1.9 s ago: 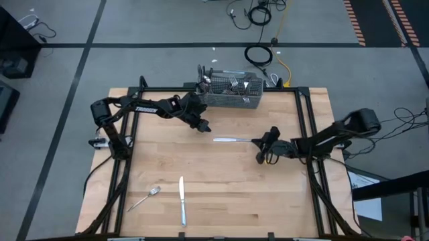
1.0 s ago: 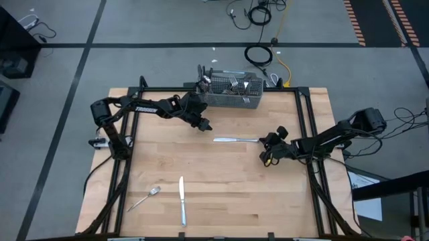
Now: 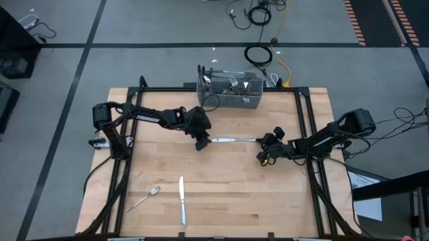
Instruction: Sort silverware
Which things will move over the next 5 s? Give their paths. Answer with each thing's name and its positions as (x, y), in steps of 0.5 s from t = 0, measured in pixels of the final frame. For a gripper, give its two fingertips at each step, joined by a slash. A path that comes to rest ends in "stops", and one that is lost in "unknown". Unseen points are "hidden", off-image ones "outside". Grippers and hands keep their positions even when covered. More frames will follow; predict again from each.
robot's left gripper: (209, 136)/(211, 141) (210, 132)/(213, 142) (214, 137)/(215, 147) (218, 142)/(218, 146) (216, 139)/(216, 142) (219, 140)/(219, 140) (220, 139)/(220, 140) (222, 138)/(222, 138) (225, 139)/(225, 139) (227, 139)/(227, 139) (225, 128)/(226, 133)
robot's right gripper: (257, 141)/(257, 141) (257, 141)/(257, 141) (256, 142)/(256, 142) (256, 142)/(256, 142) (254, 142)/(254, 142) (244, 141)/(245, 140) (231, 142)/(231, 135) (226, 140)/(226, 133) (229, 139)/(229, 134) (231, 139)/(231, 139) (228, 135)/(228, 135)

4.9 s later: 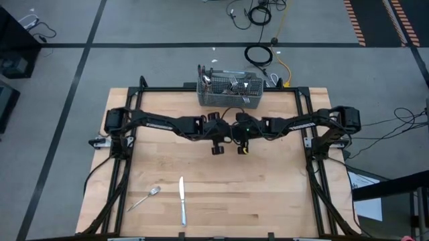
robot's left gripper: (226, 131)/(227, 134) (222, 107)/(225, 119) (187, 65)/(193, 78) (180, 68)/(186, 81) (171, 62)/(178, 75) (170, 61)/(177, 75) (162, 57)/(170, 70) (148, 106)/(155, 113) (159, 156)/(166, 162) (175, 176)/(178, 185) (179, 205)/(179, 213)
robot's right gripper: (229, 136)/(229, 136) (227, 131)/(227, 131) (222, 86)/(222, 86) (204, 69)/(204, 69) (199, 73)/(199, 73) (200, 73)/(200, 73) (199, 73)/(201, 69) (230, 80)/(231, 74) (258, 80)/(260, 73) (258, 83)/(260, 77) (258, 85)/(260, 79)

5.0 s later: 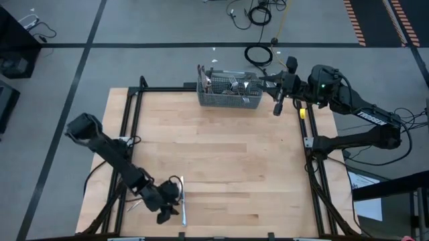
silver table knife: (182, 201) (182, 201) (214, 168) (219, 159) (224, 150) (226, 146) stops
robot's left gripper: (179, 205)/(179, 213) (182, 213)/(181, 219) (213, 171)/(213, 172) (224, 145)/(224, 145) (217, 141)/(217, 142) (212, 143)/(213, 144) (211, 148)/(212, 149) (203, 150)/(209, 153) (203, 146)/(210, 147) (208, 149)/(215, 150) (209, 151)/(213, 157)
robot's right gripper: (258, 85)/(260, 79) (262, 83)/(265, 77) (271, 86)/(272, 80) (255, 118)/(256, 114) (244, 129)/(244, 129) (240, 134)/(240, 134) stops

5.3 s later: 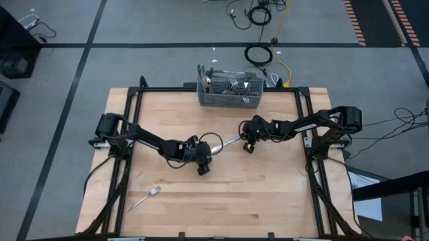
robot's left gripper: (207, 150)/(210, 158) (209, 151)/(211, 157) (210, 154)/(210, 155) (211, 154)/(211, 154) (210, 154)/(210, 154) (202, 146)/(203, 150) (203, 148)/(208, 150) (203, 149)/(210, 149) (208, 149)/(215, 148) (203, 152)/(210, 153) (204, 155)/(211, 155)
robot's right gripper: (241, 135)/(241, 135) (240, 135)/(240, 135) (239, 136)/(239, 136) (243, 146)/(243, 146) (248, 149)/(248, 149) (250, 150)/(250, 150) (249, 148)/(249, 148) stops

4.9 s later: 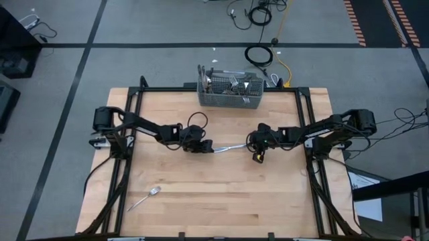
silver table knife: (231, 148) (229, 151) (230, 152) (229, 153) (228, 154) (228, 154) (227, 154) (225, 155) (225, 149) stops
robot's left gripper: (203, 154)/(210, 154) (206, 159)/(211, 160) (206, 162)/(212, 162) (207, 162)/(211, 163) (209, 163)/(209, 163) (209, 162)/(209, 162) (208, 164)/(208, 164) (208, 165)/(208, 165) (208, 164)/(208, 165) (211, 146)/(211, 146) (206, 146)/(206, 152)
robot's right gripper: (247, 145)/(247, 145) (247, 144)/(247, 144) (247, 144)/(247, 144) (244, 142)/(244, 142) (239, 141)/(239, 141) (248, 144)/(248, 144) (244, 148)/(242, 142) (242, 151)/(240, 146) (239, 147)/(239, 147) stops

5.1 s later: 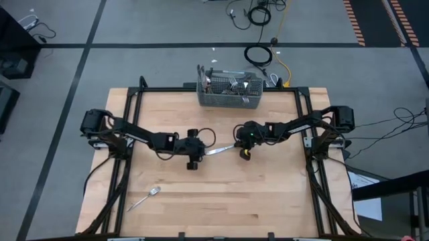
robot's left gripper: (206, 146)/(206, 153) (206, 146)/(207, 156) (208, 152)/(208, 154) (208, 153)/(208, 153) (209, 155)/(209, 155) (210, 154)/(210, 154) (210, 153)/(210, 153) (211, 154)/(211, 154) (208, 140)/(209, 143) (210, 128)/(211, 131) (213, 136)/(214, 139)
robot's right gripper: (237, 148)/(237, 148) (236, 147)/(236, 147) (235, 147)/(235, 147) (237, 143)/(237, 143) (241, 158)/(241, 150) (241, 166)/(242, 155) (239, 163)/(243, 152) (240, 160)/(242, 157) (239, 158)/(240, 158) (240, 152)/(240, 152) (238, 159)/(241, 153)

